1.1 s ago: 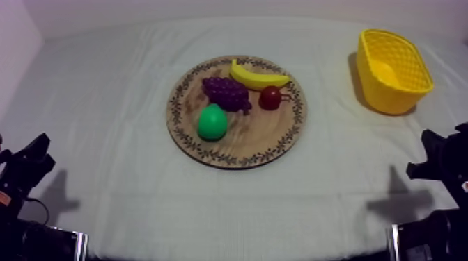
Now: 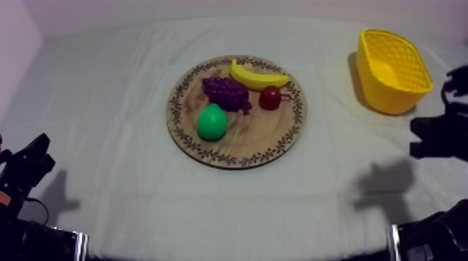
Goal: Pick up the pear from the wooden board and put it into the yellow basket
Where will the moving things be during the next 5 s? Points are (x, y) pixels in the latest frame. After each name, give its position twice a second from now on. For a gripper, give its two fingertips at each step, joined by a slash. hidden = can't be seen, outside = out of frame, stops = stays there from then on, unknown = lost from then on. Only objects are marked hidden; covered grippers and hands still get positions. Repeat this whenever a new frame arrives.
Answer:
green pear: (213, 122) (213, 122) (213, 122) (213, 122) (213, 122) (213, 122) (213, 122) (213, 122) (213, 118) (214, 111) (229, 81)
robot's right gripper: (417, 119)/(417, 119) (405, 51)/(405, 51) (327, 23)/(327, 23) (223, 72)/(223, 71) (185, 85)/(187, 84) (186, 86)/(212, 75) (189, 91)/(226, 75) (190, 116)/(228, 98) (193, 128)/(228, 111) (197, 126)/(226, 112) (200, 80)/(234, 66)

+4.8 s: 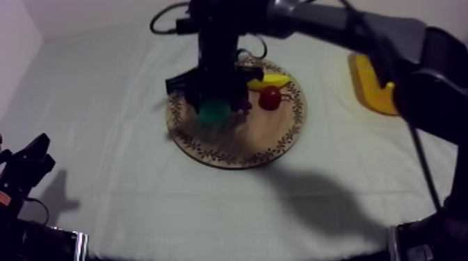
green pear: (214, 106) (251, 44) (347, 16) (414, 28) (405, 51) (394, 81) stops
robot's right gripper: (196, 107)/(228, 93) (234, 43)/(270, 34) (333, 13)/(363, 14) (401, 22)/(426, 28) (389, 46)/(414, 50) (378, 53)/(408, 56) (381, 33)/(414, 37) (383, 14)/(413, 18) (413, 31)/(422, 31) (424, 99)/(425, 99) (410, 140)/(411, 139)

